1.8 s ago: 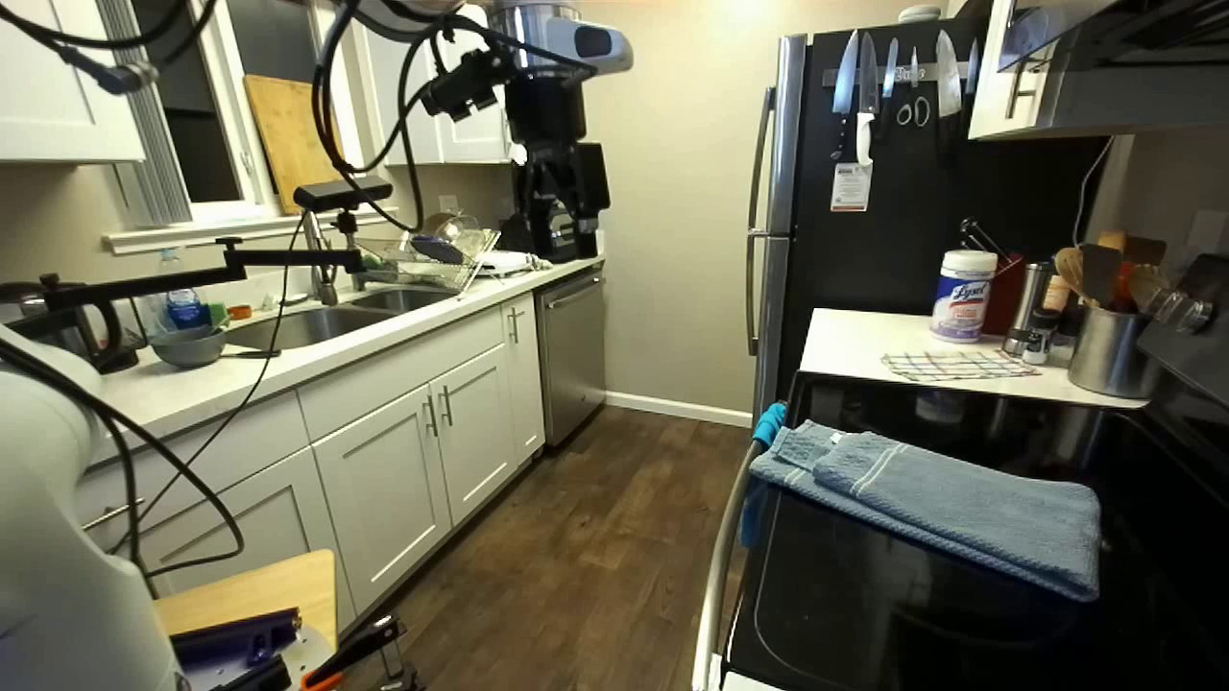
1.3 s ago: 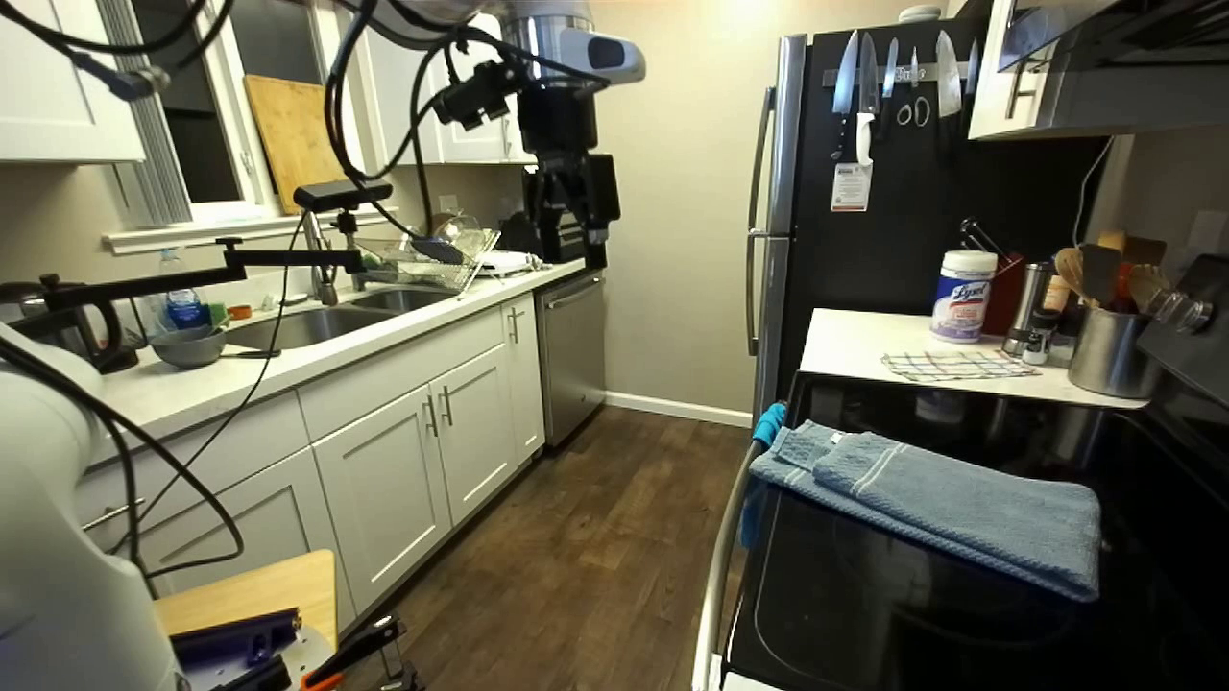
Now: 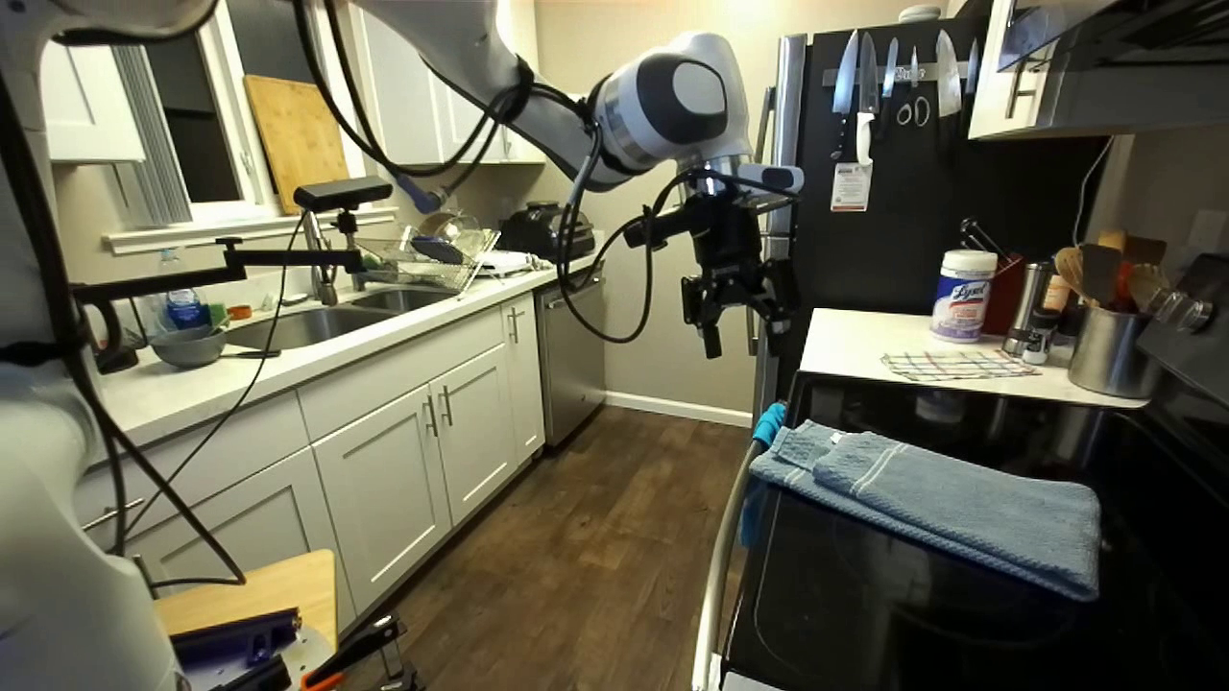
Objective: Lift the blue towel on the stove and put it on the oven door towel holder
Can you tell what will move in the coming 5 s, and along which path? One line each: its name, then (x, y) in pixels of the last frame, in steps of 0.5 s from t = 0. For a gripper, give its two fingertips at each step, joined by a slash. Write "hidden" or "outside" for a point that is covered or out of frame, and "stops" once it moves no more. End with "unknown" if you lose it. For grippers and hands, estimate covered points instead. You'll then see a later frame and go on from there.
gripper: (776, 355)/(718, 357) (775, 368)/(717, 370) (786, 372)/(731, 372) (828, 413)/(775, 412) (852, 403)/(801, 411) (859, 414)/(809, 420) (864, 429)/(814, 435) (867, 443)/(818, 450) (896, 452)/(845, 461) (898, 449)/(847, 459) (872, 427)/(825, 437)

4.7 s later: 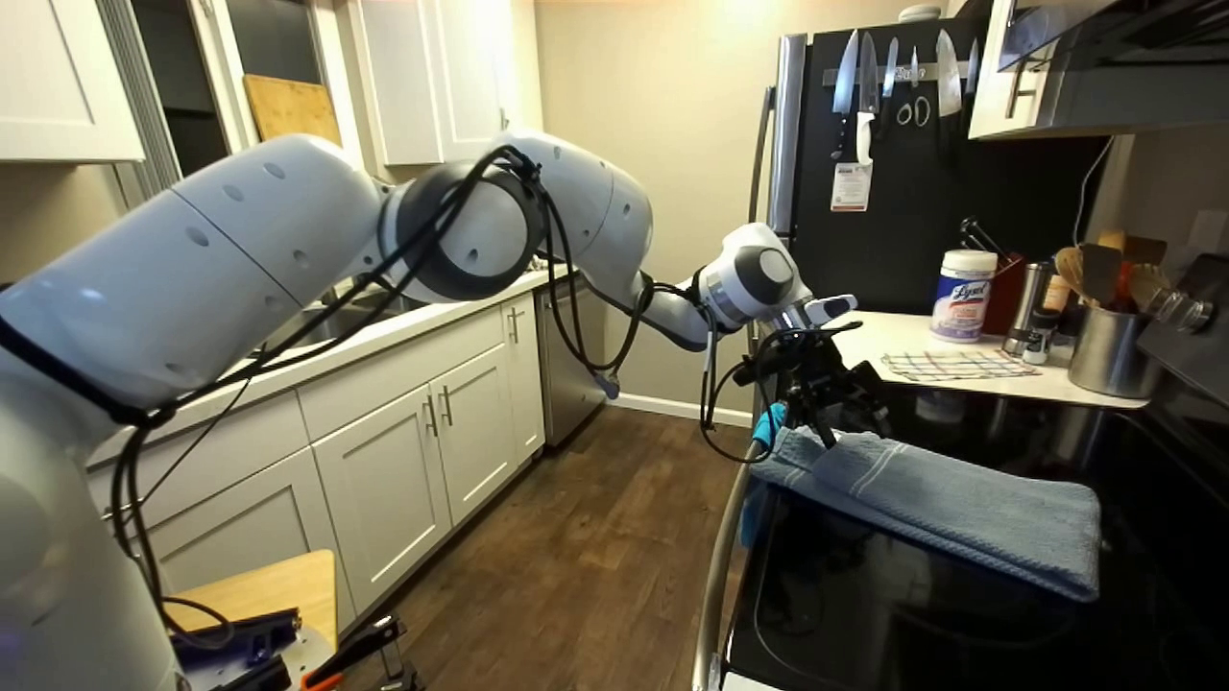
blue towel: (937, 501) (937, 501) (937, 501) (937, 501) (937, 501) (937, 501) (938, 495) (940, 476) (930, 437) (904, 379) (876, 333)
gripper: (887, 437)/(837, 448) (868, 427)/(821, 437) (874, 438)/(826, 448) (891, 451)/(841, 461) (906, 456)/(858, 466) (896, 463)/(873, 468) (890, 451)/(887, 451) (908, 365)/(905, 366) (922, 300)/(919, 301) (915, 212)/(911, 213) (895, 149)/(891, 151)

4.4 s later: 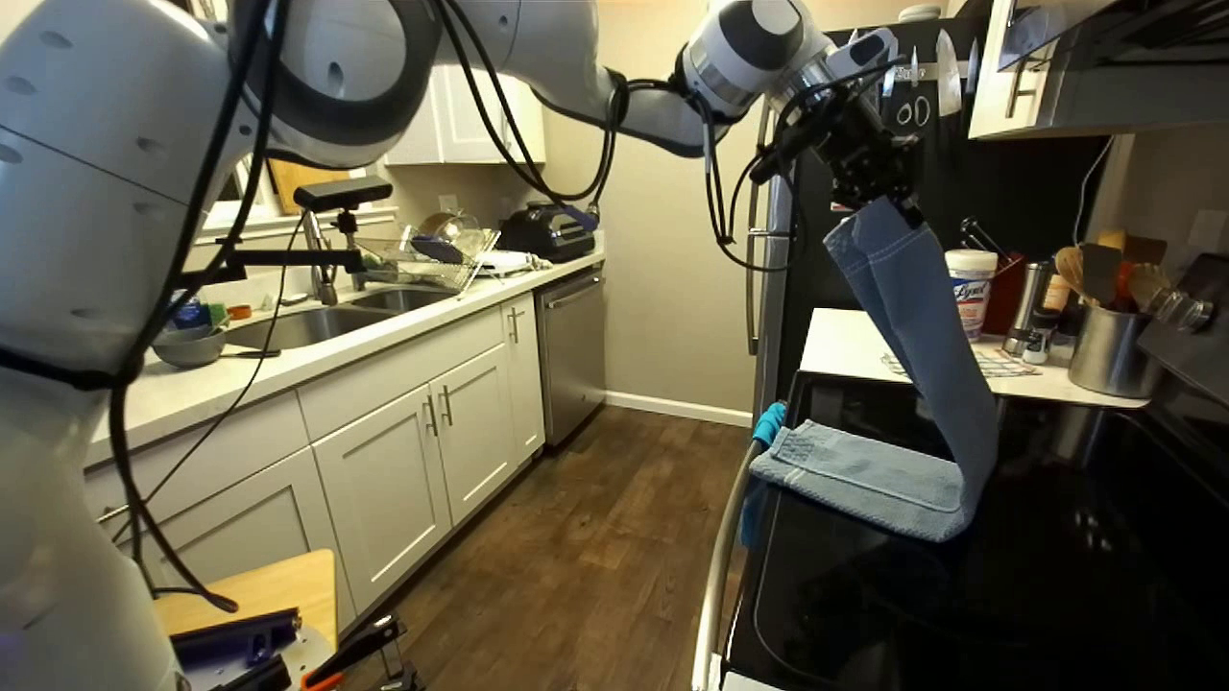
blue towel: (910, 388) (881, 342) (853, 296) (823, 257) (792, 248) (768, 240) (757, 265) (762, 283) (762, 312) (760, 359) (748, 402)
gripper: (919, 228)/(915, 230) (898, 159)/(894, 161) (881, 113)/(877, 116) (854, 39)/(850, 42) (824, 5)/(820, 9) outside outside (812, 36)/(807, 39) (811, 88)/(806, 92) (803, 177)/(798, 179) (779, 250)/(775, 251)

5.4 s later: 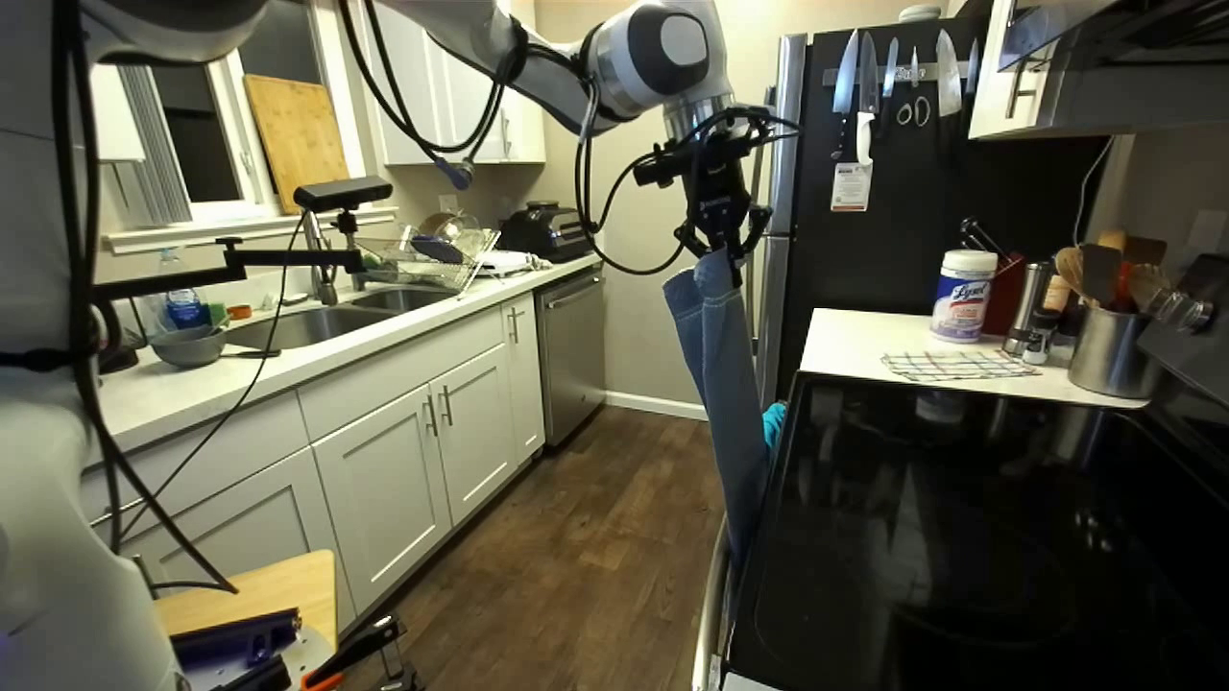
blue towel: (734, 428) (718, 440) (706, 450) (701, 460) (699, 476) (703, 474) (698, 474) (693, 474) (688, 474) (676, 474) (673, 474)
gripper: (738, 286)/(735, 287) (693, 315)/(690, 315) (650, 334)/(646, 334) (632, 354)/(629, 354) (621, 388)/(618, 388) (631, 403)/(628, 404) (619, 361)/(617, 363) (617, 381)/(615, 383) (603, 429)/(600, 430) (575, 428)/(573, 430) (569, 427)/(566, 429)

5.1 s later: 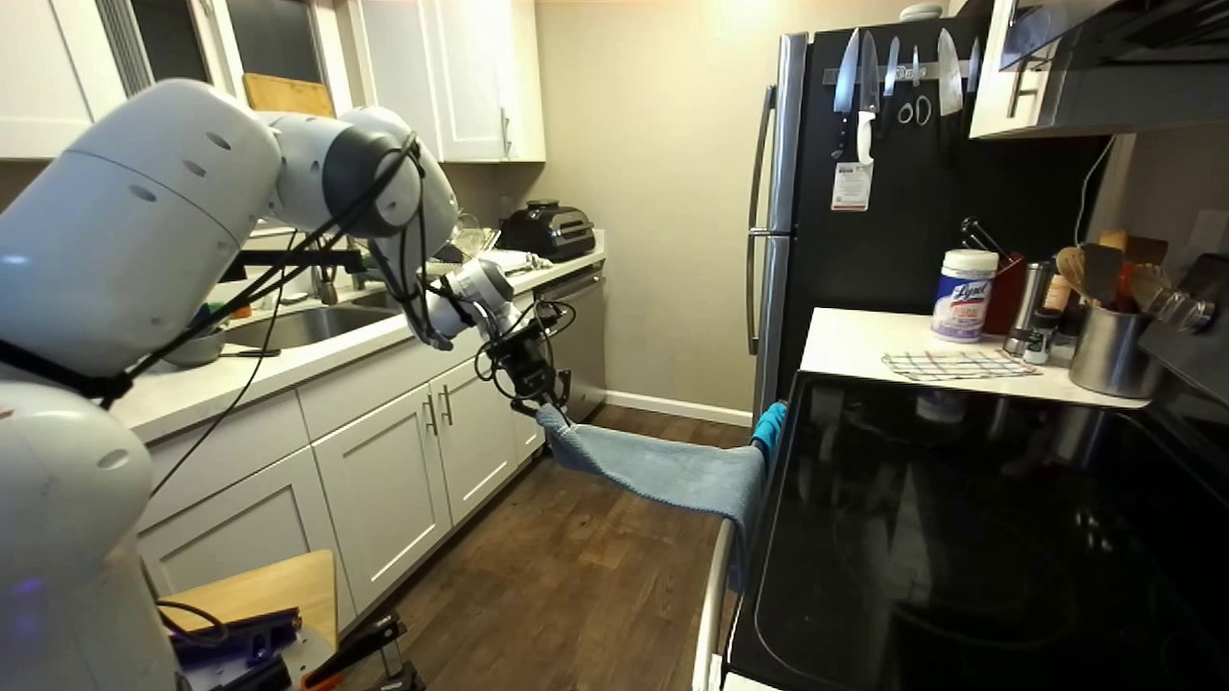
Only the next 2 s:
blue towel: (672, 474) (673, 479) (715, 518) (734, 531) (729, 536)
gripper: (568, 427)/(565, 429) (565, 426)/(559, 429) (575, 415)/(550, 431) (599, 386)/(560, 411) (636, 356)/(593, 379)

